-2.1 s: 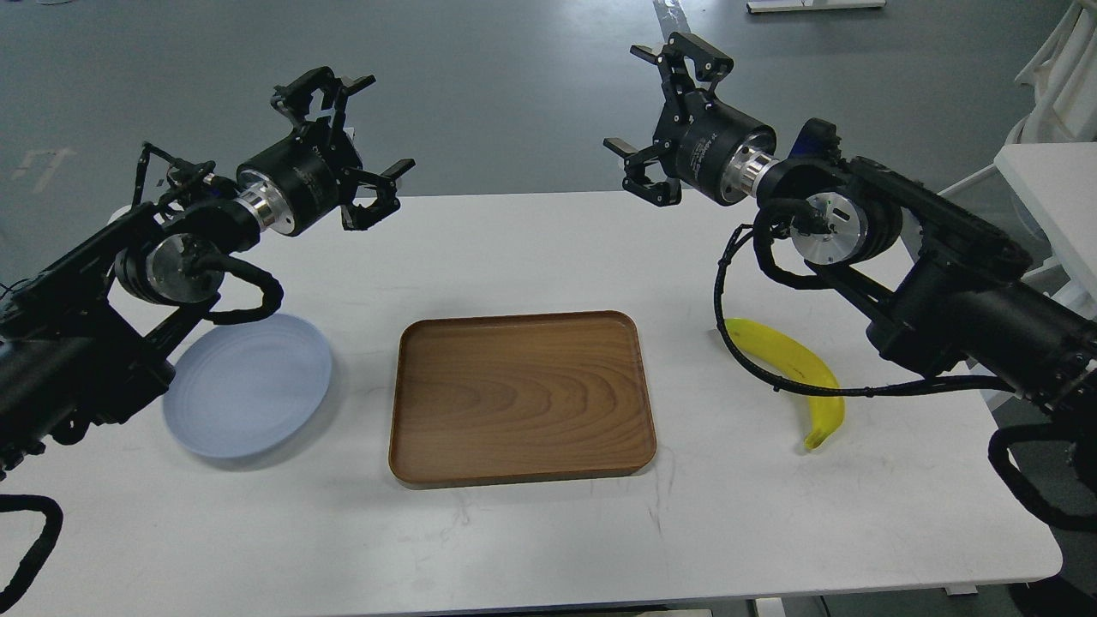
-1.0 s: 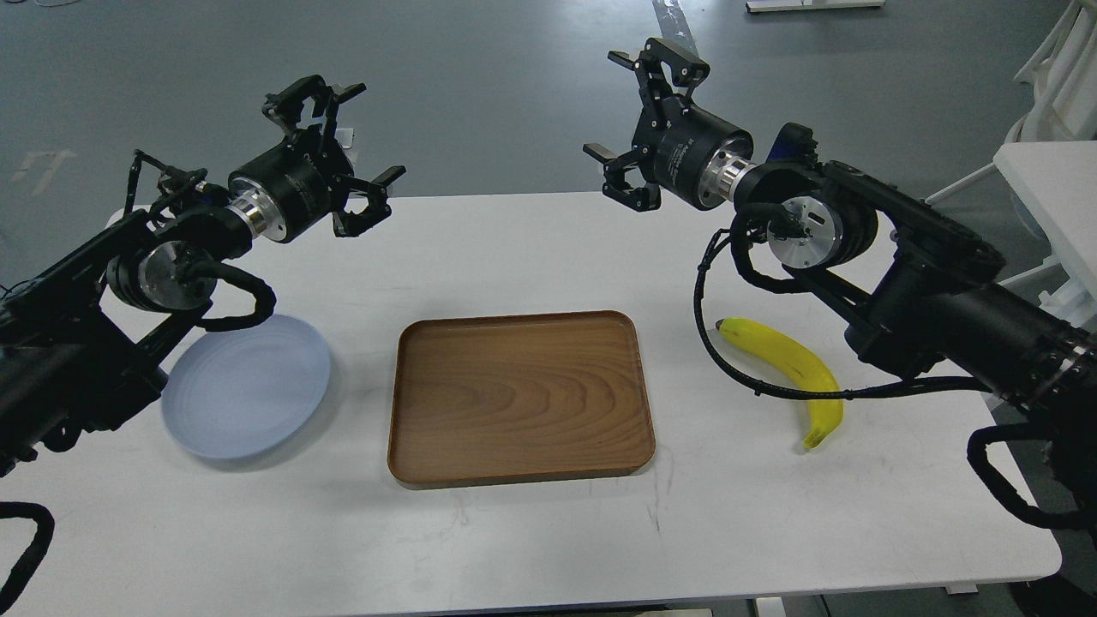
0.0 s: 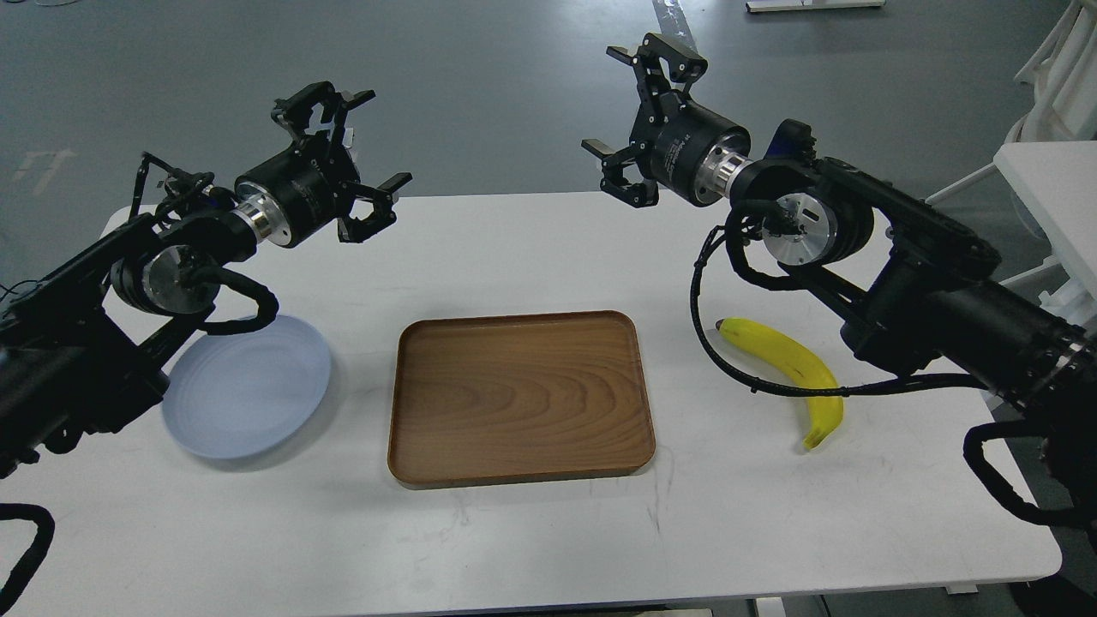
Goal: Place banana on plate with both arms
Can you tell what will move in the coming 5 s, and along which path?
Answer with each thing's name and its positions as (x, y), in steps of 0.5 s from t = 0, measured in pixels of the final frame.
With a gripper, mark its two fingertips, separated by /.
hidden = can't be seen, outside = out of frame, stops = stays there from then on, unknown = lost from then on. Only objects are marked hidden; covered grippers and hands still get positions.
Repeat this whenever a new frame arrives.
light blue plate: (247, 386) (247, 386) (247, 386) (247, 386) (247, 386) (247, 386) (247, 386) (247, 386) (248, 386) (255, 384) (278, 373)
robot's left gripper: (364, 87)/(403, 162) (393, 89)/(389, 155) (332, 159)/(276, 167) (231, 224)/(168, 225) (185, 278)/(124, 281) (198, 325)/(138, 331) (210, 348)/(152, 352) (209, 355)/(152, 359) (192, 369)/(165, 371) (185, 372)/(185, 372) (199, 332)/(199, 332)
robot's right gripper: (614, 52)/(588, 137) (617, 45)/(591, 131) outside/(597, 88) outside/(595, 89) outside/(584, 81) outside/(573, 34) outside/(570, 32) outside/(579, 40) outside/(592, 42) stops

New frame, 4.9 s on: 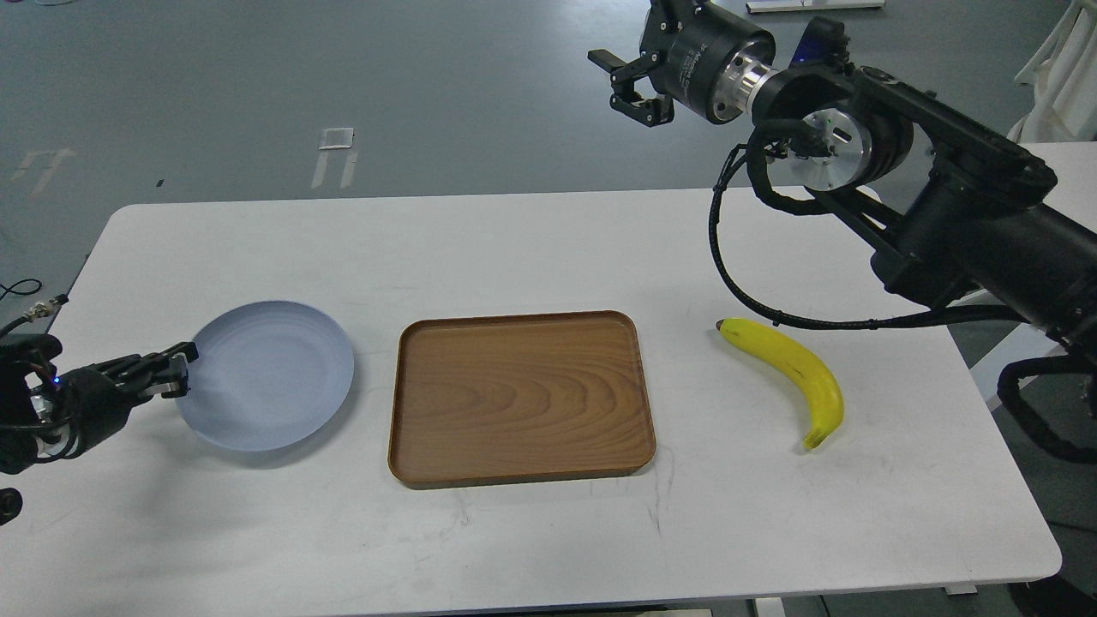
light blue plate: (266, 375) (374, 353) (478, 334) (502, 352) (519, 370) (534, 387) stops
robot's left gripper: (192, 348)/(192, 348) (272, 243)/(272, 243) (416, 294)/(416, 294) (456, 324)/(456, 324) (469, 330)/(469, 330) (493, 339)/(453, 328) (482, 165)/(444, 185) (374, 24)/(407, 107) (336, 19)/(379, 100) (322, 32)/(365, 110) (309, 39)/(351, 117)
robot's right gripper: outside/(595, 48) outside/(600, 46) outside/(600, 45) outside/(602, 52) outside/(607, 55) outside/(614, 55) outside/(624, 55) outside/(672, 73) (777, 160)/(828, 181) (822, 314)/(879, 296) (796, 346)/(847, 329)

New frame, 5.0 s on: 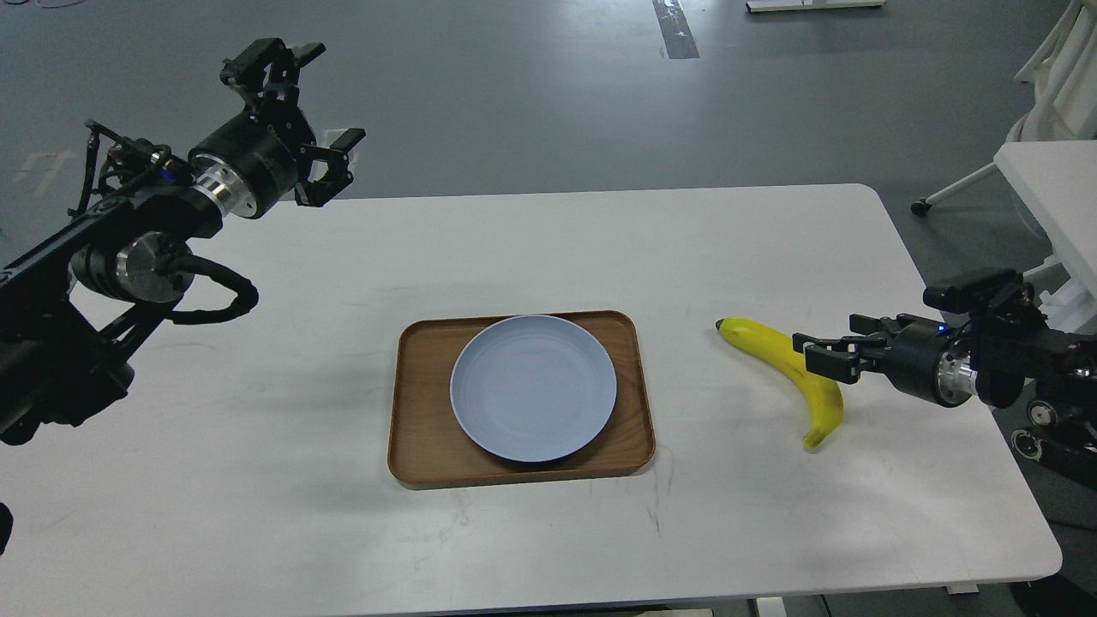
yellow banana: (792, 372) (792, 372) (792, 372) (781, 359) (748, 293) (633, 291) (602, 317) (578, 345) (555, 367) stops
robot's left gripper: (310, 39)/(352, 117) (290, 41)/(333, 120) (293, 44)/(336, 122) (293, 45)/(335, 123) (298, 46)/(339, 124) (295, 46)/(337, 124) (281, 42)/(323, 120) (277, 41)/(320, 119) (273, 36)/(318, 115) (277, 37)/(322, 115) (322, 52)/(368, 127)
robot's right gripper: (796, 344)/(848, 328) (781, 371)/(826, 352) (788, 381)/(807, 372) (791, 361)/(791, 361) (761, 295)/(761, 295) (652, 282)/(652, 282) (589, 338)/(589, 338) (580, 359)/(580, 359) (549, 375)/(591, 336) (551, 277)/(600, 262) (613, 82)/(626, 145)

